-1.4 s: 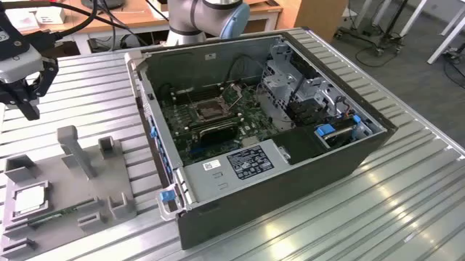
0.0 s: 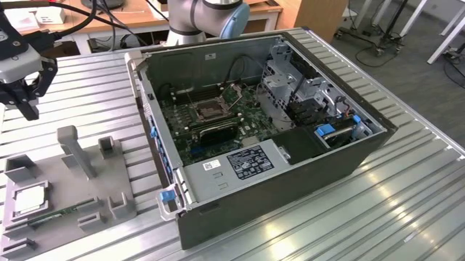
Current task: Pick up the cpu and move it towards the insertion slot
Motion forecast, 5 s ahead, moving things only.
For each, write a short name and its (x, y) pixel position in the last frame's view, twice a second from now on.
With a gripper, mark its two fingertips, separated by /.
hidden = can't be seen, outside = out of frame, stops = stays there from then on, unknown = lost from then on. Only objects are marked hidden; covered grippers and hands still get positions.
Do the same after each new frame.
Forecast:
black two-finger robot gripper: (30, 120)/(36, 118) (22, 122)/(28, 120) (14, 123)/(21, 122) (6, 125)/(13, 124) outside outside outside outside outside outside outside

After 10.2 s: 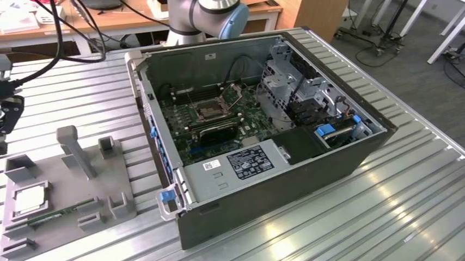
black two-finger robot gripper: (0, 154)/(5, 153) (2, 157)/(8, 156) (4, 160)/(10, 158) (6, 162)/(12, 160) (8, 165)/(14, 162) stops

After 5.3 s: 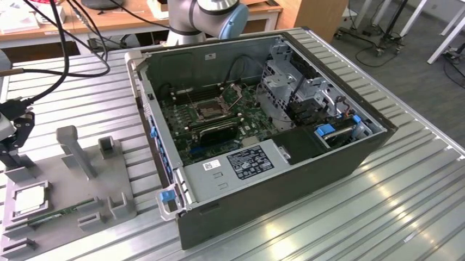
black two-finger robot gripper: (10, 167)/(16, 165) (10, 167)/(16, 165) (10, 169)/(16, 166) (11, 171)/(16, 169) (11, 173)/(17, 171) (11, 175)/(17, 173) (12, 177)/(17, 175) (12, 179)/(17, 177) (11, 183)/(17, 180) (10, 185)/(16, 183) (11, 187)/(17, 185)

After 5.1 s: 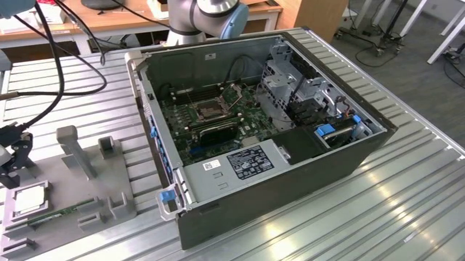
black two-finger robot gripper: (11, 188)/(17, 186) (11, 190)/(17, 187) (12, 191)/(18, 189) (13, 193)/(19, 191) (14, 194)/(20, 192) (14, 195)/(20, 193) (15, 196)/(21, 194) stops

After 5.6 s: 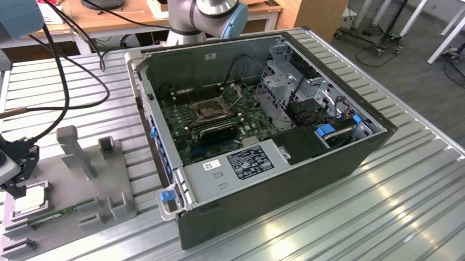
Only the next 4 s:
black two-finger robot gripper: (17, 197)/(23, 195) (12, 199)/(29, 193) (6, 201)/(35, 191) (0, 202)/(41, 188) (0, 203)/(46, 187) (0, 204)/(49, 187) stops

